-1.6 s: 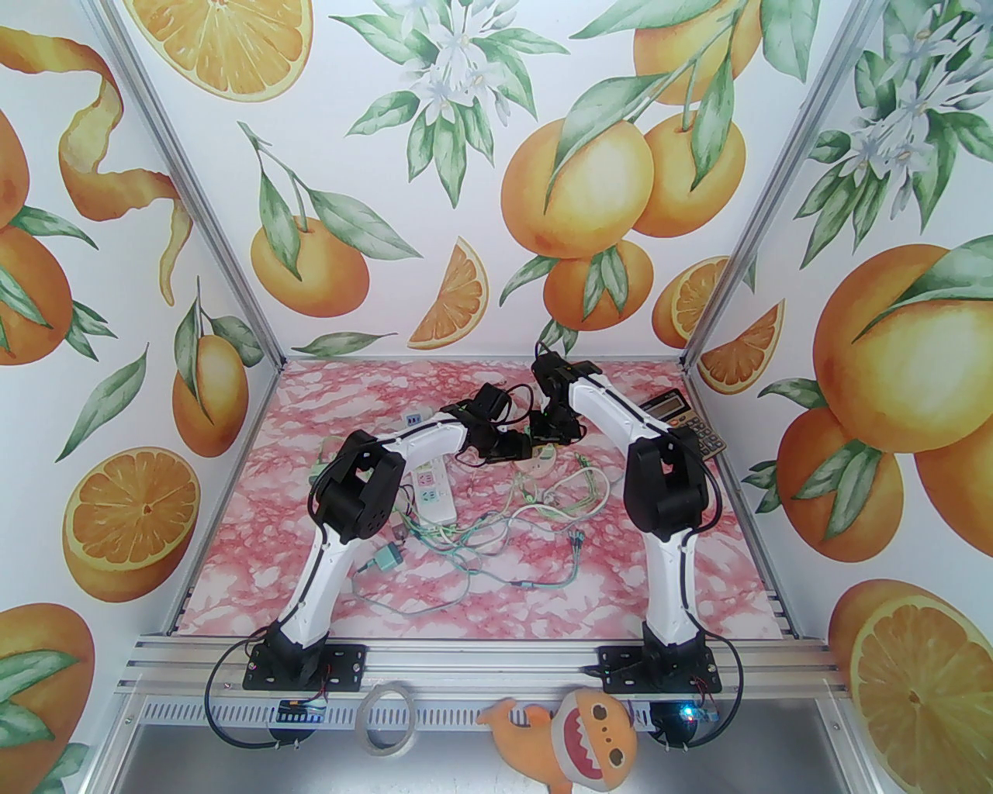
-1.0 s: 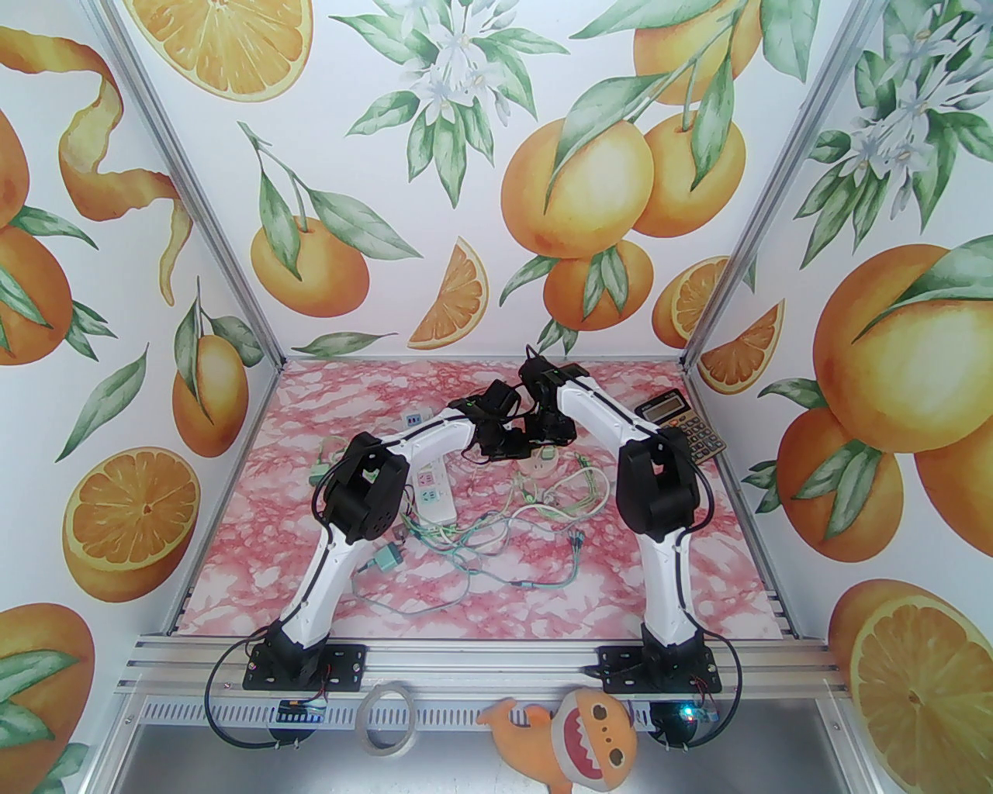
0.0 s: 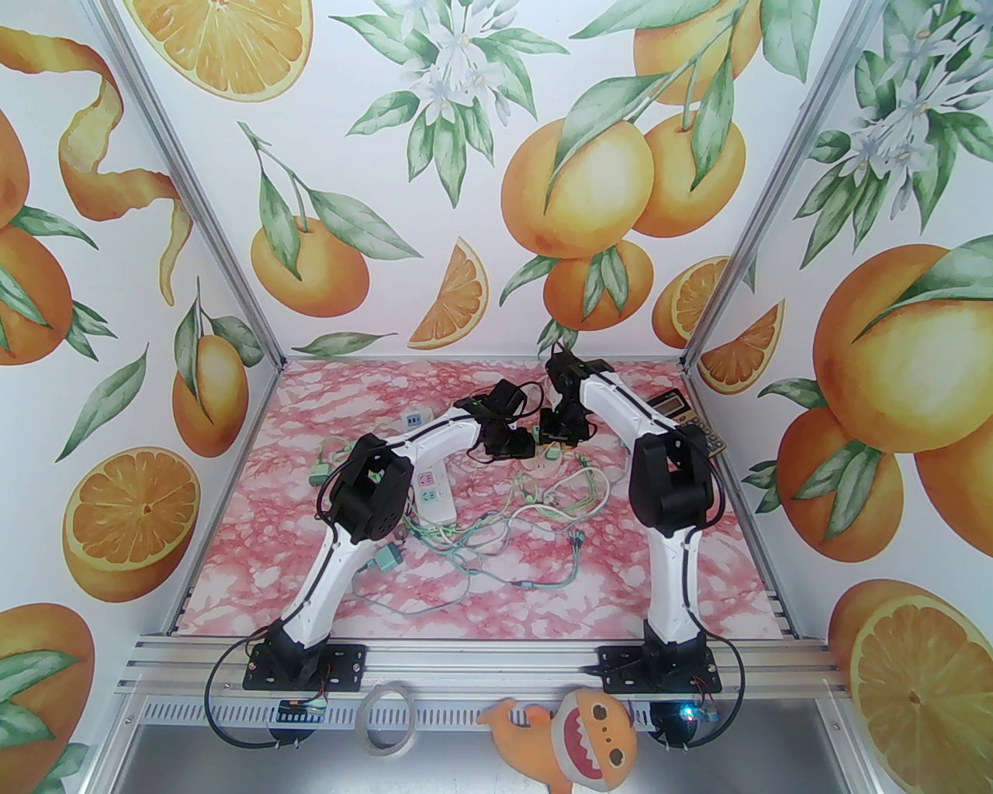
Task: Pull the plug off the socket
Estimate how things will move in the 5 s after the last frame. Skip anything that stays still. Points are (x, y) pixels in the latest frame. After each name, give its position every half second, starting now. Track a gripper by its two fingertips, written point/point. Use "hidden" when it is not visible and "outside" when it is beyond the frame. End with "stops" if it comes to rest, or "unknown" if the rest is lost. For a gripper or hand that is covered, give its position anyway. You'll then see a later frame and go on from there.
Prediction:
left gripper: (531, 456)/(534, 450) (531, 456)/(534, 450) (532, 456)/(535, 450) (532, 456)/(535, 450) (532, 457)/(535, 450) (534, 458)/(537, 451) (535, 458)/(538, 451) (535, 458)/(538, 451) (533, 457)/(537, 450) (521, 453)/(526, 446) (506, 443)/(513, 432)
right gripper: (545, 448)/(563, 451) (545, 448)/(564, 451) (545, 448)/(565, 451) (542, 448)/(563, 450) (544, 448)/(564, 450) (548, 445)/(568, 448) (548, 441)/(569, 445) (549, 437)/(569, 442) (558, 443)/(577, 452) (570, 456)/(586, 466) (580, 480)/(595, 491)

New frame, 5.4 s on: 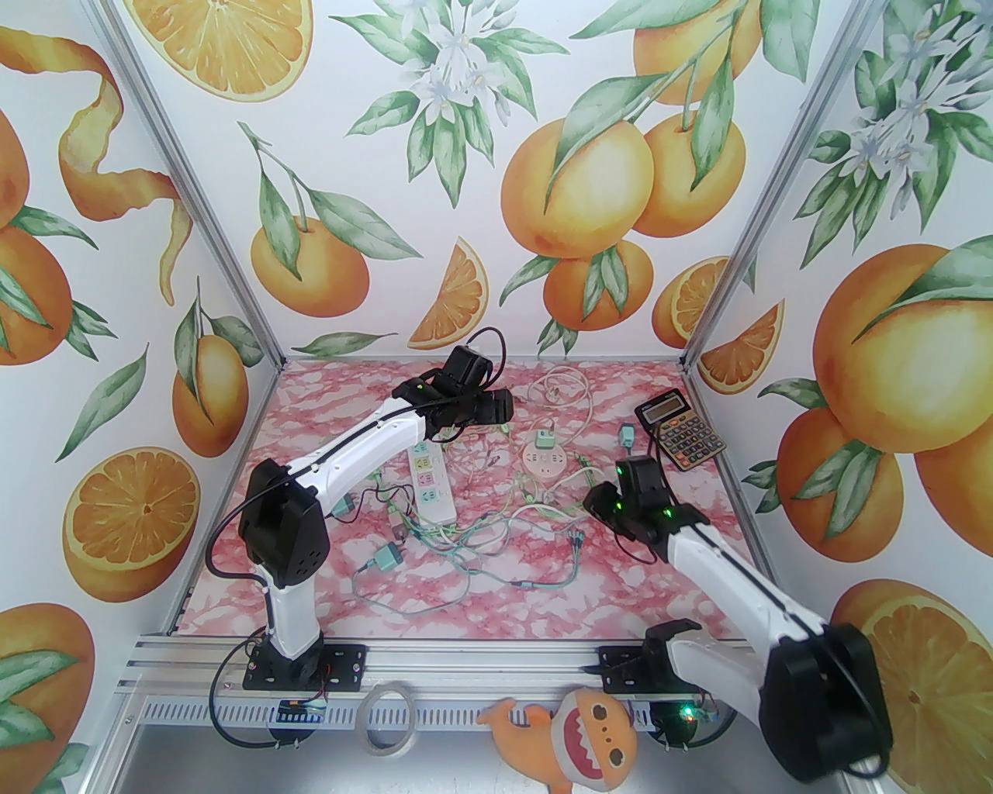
left gripper: (495, 431)/(504, 417) (496, 431)/(506, 416) (518, 442)/(527, 425) (540, 454)/(551, 434) (540, 451)/(551, 434) (539, 449)/(550, 434) (536, 449)/(548, 434) (533, 448)/(545, 434) (530, 448)/(541, 433) (525, 448)/(535, 433) (513, 438)/(524, 422)
right gripper: (588, 507)/(602, 518) (588, 506)/(608, 529) (577, 461)/(599, 481) (582, 458)/(594, 470) (579, 460)/(585, 467) (571, 462)/(576, 469) (564, 463)/(568, 469) (559, 464)/(562, 470) (556, 465)/(559, 471) (555, 466)/(559, 473) (547, 448)/(557, 459)

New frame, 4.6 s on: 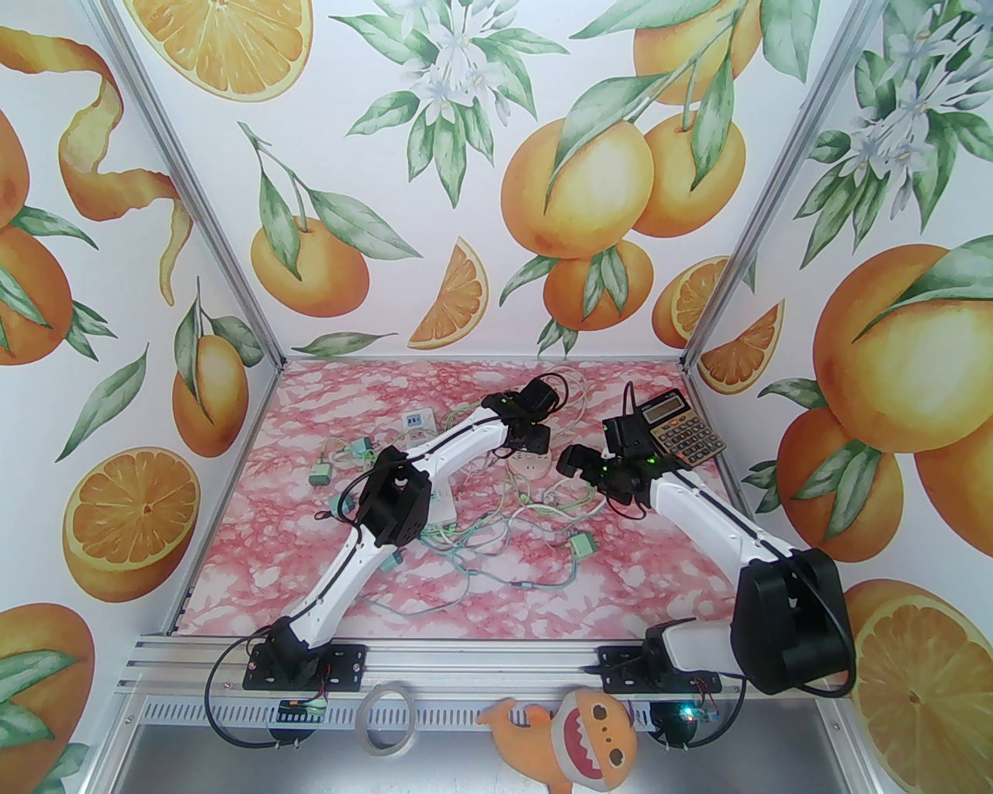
left gripper: (524, 448)/(534, 433) (511, 436)/(521, 419) (503, 442)/(513, 428) (495, 449)/(504, 437) (487, 456)/(495, 447) (499, 459)/(507, 451) (512, 462)/(519, 456) (517, 464)/(525, 458) stops
right gripper: (555, 467)/(559, 473) (545, 444)/(557, 456) (535, 441)/(552, 451) (525, 438)/(548, 446) (515, 436)/(543, 440) (521, 437)/(546, 442) (527, 438)/(550, 443) stops

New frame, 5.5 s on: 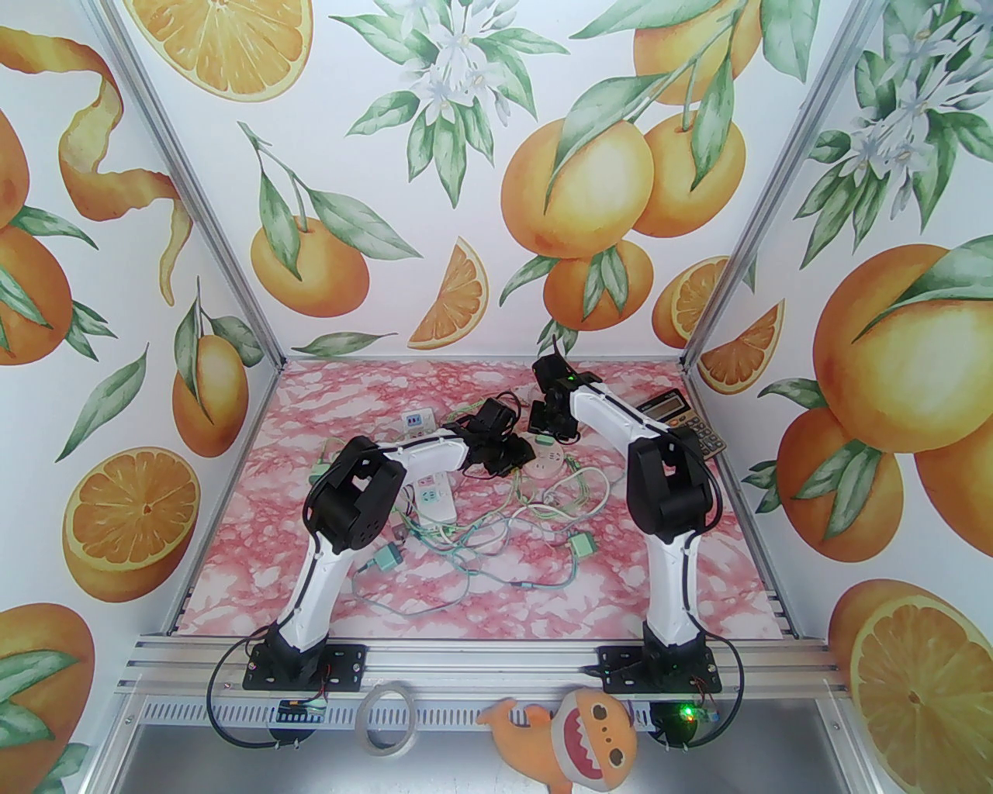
light green plug: (545, 437) (545, 440) (546, 439) (546, 436) (547, 436) (547, 437) (544, 429) (537, 414) (548, 411) (548, 417) (545, 425)
left gripper: (521, 467)/(529, 461) (523, 467)/(531, 461) (523, 466)/(531, 460) (523, 465)/(531, 459) (524, 466)/(532, 460) (526, 467)/(533, 460) (524, 471)/(535, 463) (521, 478)/(537, 468) (507, 481)/(534, 467) (489, 466)/(520, 452) (471, 445)/(502, 433)
right gripper: (534, 434)/(555, 439) (534, 437)/(556, 442) (535, 436)/(557, 440) (535, 431)/(559, 436) (536, 432)/(559, 436) (537, 432)/(559, 437) (534, 425)/(555, 430) (527, 411)/(548, 417) (539, 407)/(559, 415) (540, 410)/(562, 422) (537, 415)/(563, 432)

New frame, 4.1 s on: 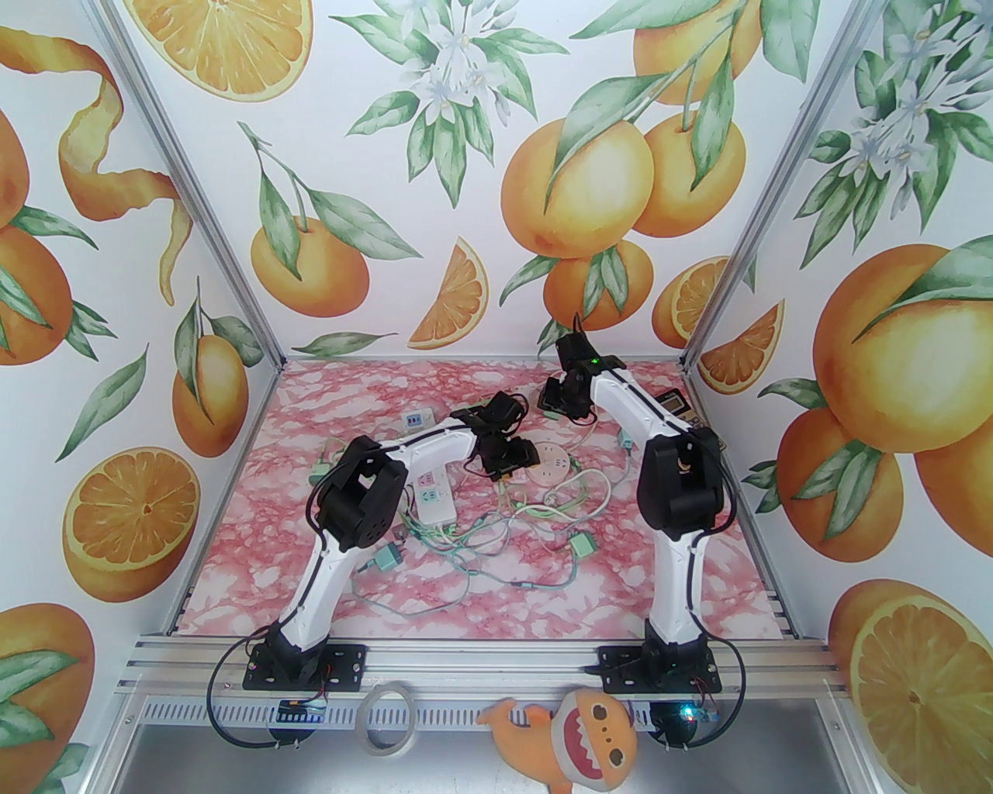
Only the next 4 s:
left gripper: (504, 482)/(534, 467) (486, 461)/(516, 448) (467, 440)/(498, 430) (445, 431)/(476, 420) (356, 453)/(391, 449) (287, 465)/(328, 467) (299, 447)/(348, 447) (306, 444)/(355, 444) (306, 444)/(355, 444)
right gripper: (541, 406)/(562, 414) (539, 411)/(562, 424) (537, 416)/(563, 434) (540, 406)/(580, 439) (579, 440)/(620, 458) (609, 464)/(653, 470) (606, 455)/(658, 458) (608, 451)/(660, 455) (611, 448)/(664, 454)

